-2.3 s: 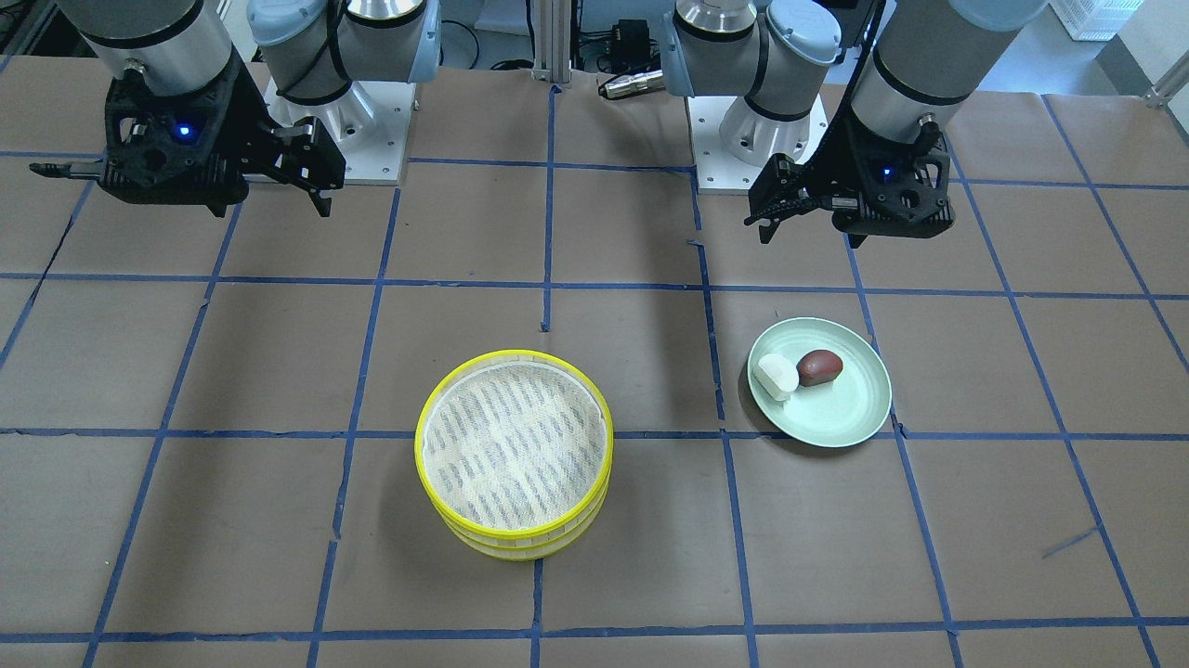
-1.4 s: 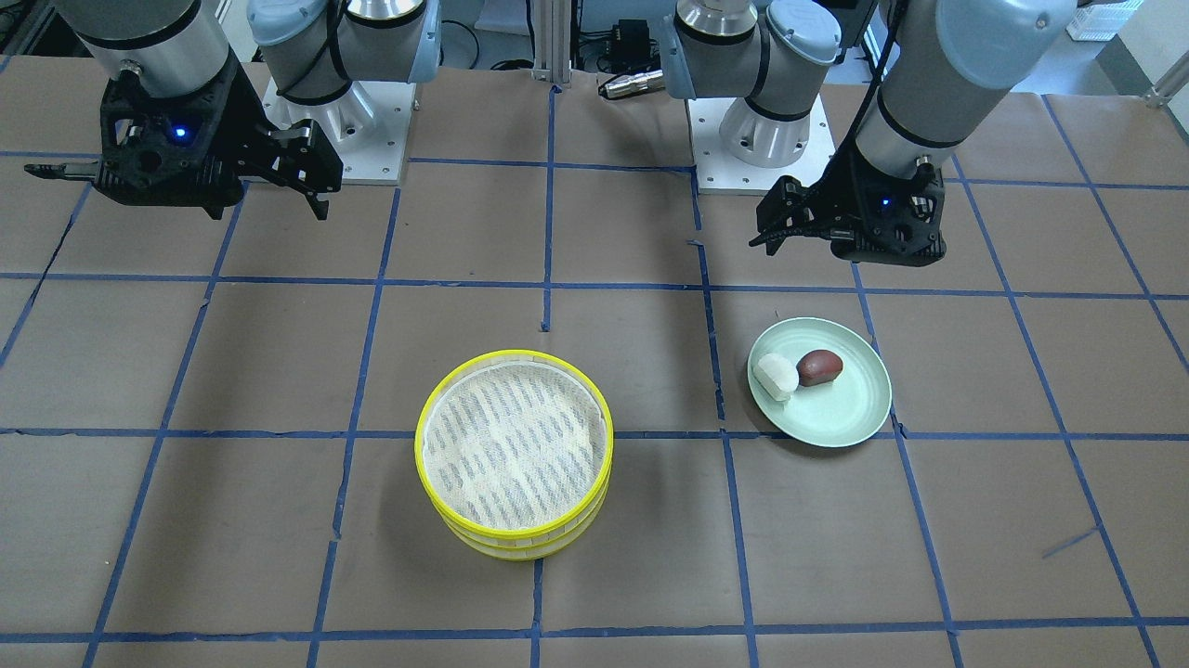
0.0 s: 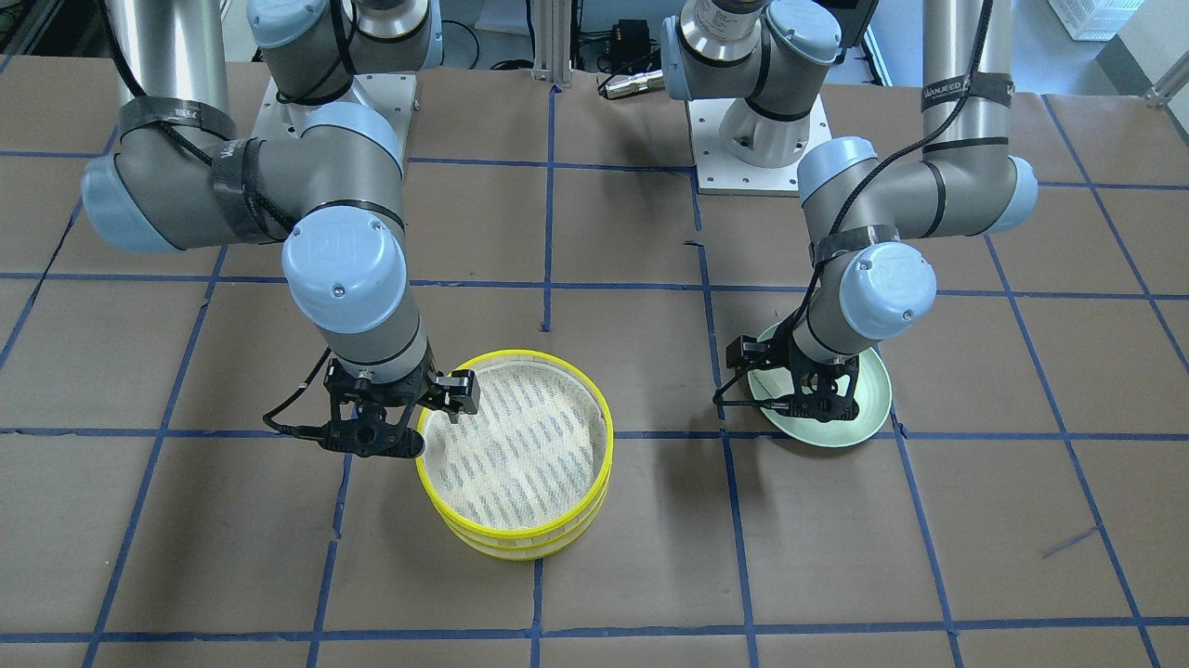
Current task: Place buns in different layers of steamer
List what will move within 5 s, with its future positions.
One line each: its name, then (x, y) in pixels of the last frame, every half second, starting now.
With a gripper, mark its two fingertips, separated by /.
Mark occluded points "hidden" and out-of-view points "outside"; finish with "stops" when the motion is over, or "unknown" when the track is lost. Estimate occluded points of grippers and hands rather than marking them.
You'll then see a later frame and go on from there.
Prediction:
yellow-rimmed steamer layer: (515, 449) (492, 450) (470, 452) (424, 454) (315, 460) (274, 456) (280, 456) (286, 456) (351, 454) (449, 449) (527, 446)
white bun: hidden hidden hidden hidden (752, 362) (656, 367) (593, 408) (530, 449) hidden hidden hidden
robot's left gripper: (799, 370)/(739, 367) (786, 373)/(748, 370) (774, 369)/(769, 368) (786, 366)/(783, 366) (774, 347)/(771, 347) (660, 352)/(658, 352) (561, 383)/(555, 383) (578, 396)/(526, 394) (724, 391)/(652, 383) (819, 346)/(754, 335) (847, 344)/(785, 336)
robot's right gripper: (453, 411)/(378, 405) (444, 424)/(411, 420) (427, 431)/(420, 431) (312, 435)/(305, 435) (193, 450)/(186, 450) (187, 444)/(180, 444) (190, 442)/(184, 442) (193, 439)/(186, 439) (261, 434)/(254, 433) (399, 412)/(393, 410) (445, 409)/(439, 407)

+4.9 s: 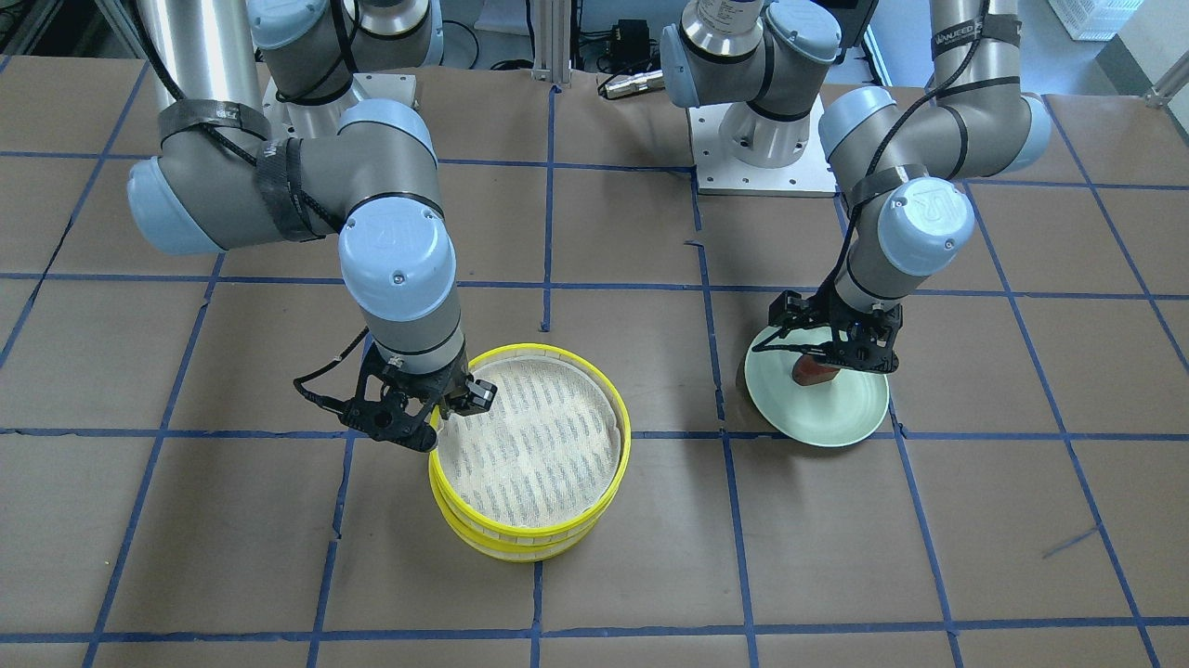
yellow-rimmed steamer layer: (529, 445) (518, 447) (507, 449) stops
brown bun: (817, 367) (817, 367) (815, 368) (792, 372) (769, 376) (703, 383) (579, 399) (515, 421) (519, 438) (515, 426) (510, 406)
robot's left gripper: (845, 341)/(783, 332) (848, 368)/(787, 361) (830, 374)/(798, 368) (845, 378)/(835, 376) (828, 374)/(817, 373) (713, 373)/(704, 373) (569, 392)/(561, 393) (537, 414)/(508, 418) (565, 417)/(493, 416) (583, 426)/(508, 417) (693, 430)/(614, 412)
robot's right gripper: (444, 408)/(438, 405) (436, 413)/(430, 411) (422, 414)/(416, 412) (424, 413)/(411, 409) (415, 415)/(340, 398) (311, 260)/(216, 245) (314, 215)/(214, 207) (317, 238)/(217, 232) (318, 244)/(220, 239) (320, 240)/(221, 235) (318, 234)/(220, 228)

